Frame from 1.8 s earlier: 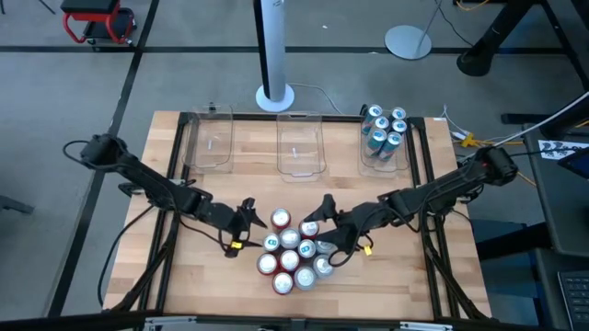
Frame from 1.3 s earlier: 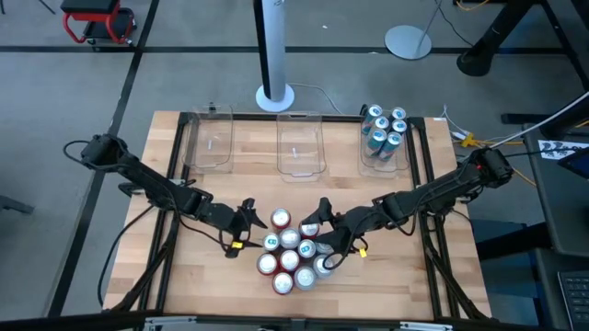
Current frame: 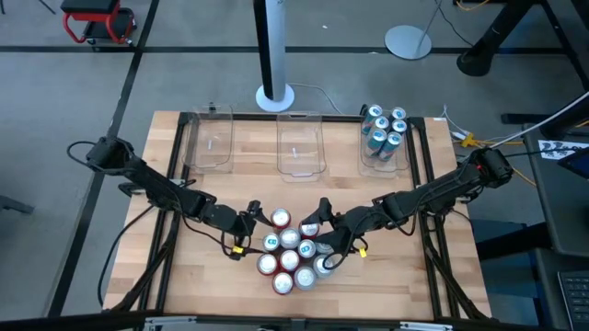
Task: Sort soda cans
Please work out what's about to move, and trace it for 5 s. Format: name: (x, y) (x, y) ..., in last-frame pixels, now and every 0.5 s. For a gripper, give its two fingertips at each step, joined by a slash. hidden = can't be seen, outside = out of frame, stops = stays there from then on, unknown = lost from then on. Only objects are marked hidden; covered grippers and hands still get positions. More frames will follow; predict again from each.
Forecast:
slim teal and silver can: (272, 242) (272, 242) (272, 242) (272, 240) (267, 231) (260, 221) (262, 214) (275, 212) (282, 213) stops
robot's left gripper: (275, 228)/(266, 253) (278, 229)/(270, 253) (281, 231)/(273, 256) (280, 234)/(274, 252) (273, 230)/(267, 245) (261, 215)/(256, 231) (265, 207)/(261, 225) (281, 201)/(280, 219) (291, 205)/(289, 223) (291, 205)/(289, 222) (289, 192)/(290, 212)
robot's right gripper: (312, 239)/(302, 223) (312, 239)/(302, 223) (312, 238)/(302, 221) (312, 238)/(302, 221) (312, 238)/(302, 221) (309, 234)/(301, 217) (300, 229)/(296, 207) (296, 226)/(295, 200) (285, 224)/(285, 199) (283, 222)/(283, 202) (284, 217)/(284, 201)

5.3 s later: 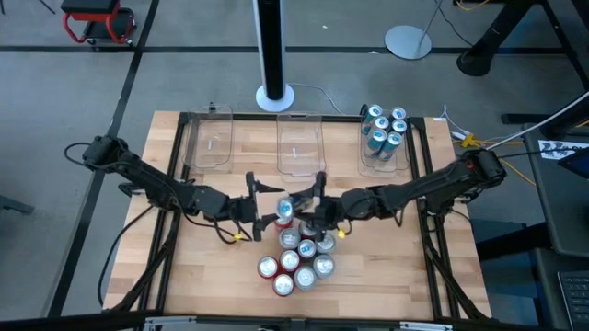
slim teal and silver can: (287, 211) (307, 196) (333, 171) (356, 150) (364, 147) (368, 147) (367, 146) (365, 145) (363, 149) (362, 155) (360, 162)
robot's left gripper: (285, 190)/(287, 211) (280, 194)/(281, 214) (276, 197)/(277, 216) (276, 198)/(277, 217) (276, 200)/(277, 220) (276, 200)/(277, 220) (276, 200)/(277, 219) (276, 200)/(277, 219) (280, 190)/(283, 210) (306, 159)/(309, 183) (347, 152)/(350, 177)
robot's right gripper: (289, 212)/(289, 197) (309, 197)/(310, 181) (342, 169)/(345, 155) (354, 154)/(361, 141) (361, 149)/(371, 138) (365, 151)/(375, 141) (365, 152)/(374, 143) (361, 147)/(371, 137) (356, 148)/(365, 136) (352, 159)/(358, 146) (352, 163)/(358, 149)

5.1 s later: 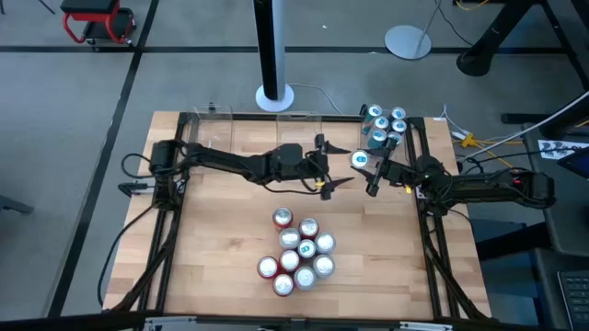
slim teal and silver can: (360, 163) (360, 164) (360, 163) (355, 152) (365, 149) (373, 147) (369, 151) stops
robot's left gripper: (351, 152)/(354, 176) (362, 148)/(365, 171) (362, 149)/(364, 165) (360, 138)/(363, 154) (368, 129)/(371, 144) (379, 136)/(383, 149) (373, 139)/(377, 151) (368, 139)/(375, 152) (373, 134)/(380, 150) (368, 144)/(371, 161) (335, 162)/(336, 179)
robot's right gripper: (352, 164)/(358, 150) (352, 166)/(357, 152) (352, 165)/(358, 150) (364, 167)/(374, 147) (387, 174)/(398, 153) (389, 180)/(400, 158) (386, 181)/(396, 159) (382, 181)/(392, 160) (382, 181)/(392, 160) (383, 182)/(392, 159) (379, 183)/(386, 161)

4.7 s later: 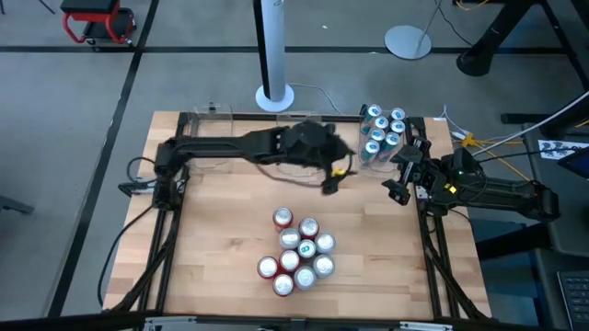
robot's left gripper: (354, 152)/(355, 170) (313, 179)/(314, 195) (275, 202)/(276, 217) (261, 206)/(260, 221) (250, 207)/(249, 223) stops
robot's right gripper: (383, 183)/(391, 160) (373, 184)/(379, 162) (343, 197)/(344, 176) (316, 213)/(310, 193) (306, 230)/(296, 209) (319, 235)/(304, 218) (306, 241)/(290, 223) (309, 248)/(288, 233) (317, 255)/(296, 239) (318, 259)/(297, 243) (317, 259)/(298, 244)

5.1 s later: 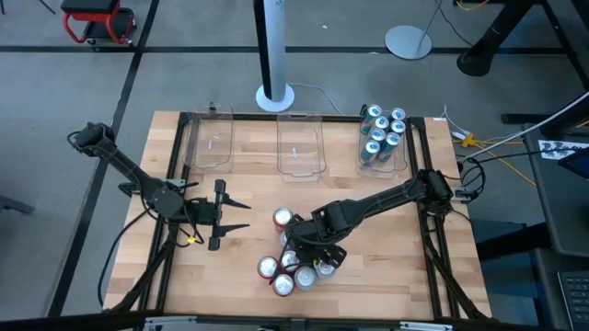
slim teal and silver can: hidden hidden hidden hidden hidden hidden hidden (323, 207) (341, 177) (378, 153) (384, 155)
robot's right gripper: (317, 258)/(299, 244) (313, 256)/(297, 243) (318, 257)/(301, 245) (314, 259)/(298, 248) (312, 257)/(300, 249) (312, 251)/(298, 242) (320, 235)/(306, 225) (333, 213)/(320, 201) (344, 185)/(335, 170) (384, 165)/(379, 150) (395, 159)/(395, 145)

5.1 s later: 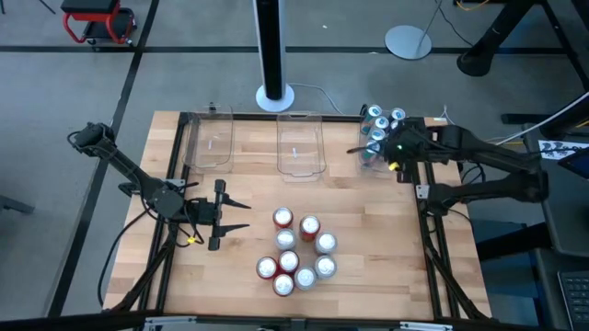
robot's right gripper: (392, 158)/(393, 144) (383, 161)/(384, 147) (384, 163)/(385, 146) (383, 153)/(384, 134) (366, 157)/(365, 136) (346, 188)/(341, 168) (332, 236)/(322, 218) (330, 255)/(317, 240) (327, 248)/(310, 237) (336, 241)/(318, 231) (337, 247)/(318, 238)

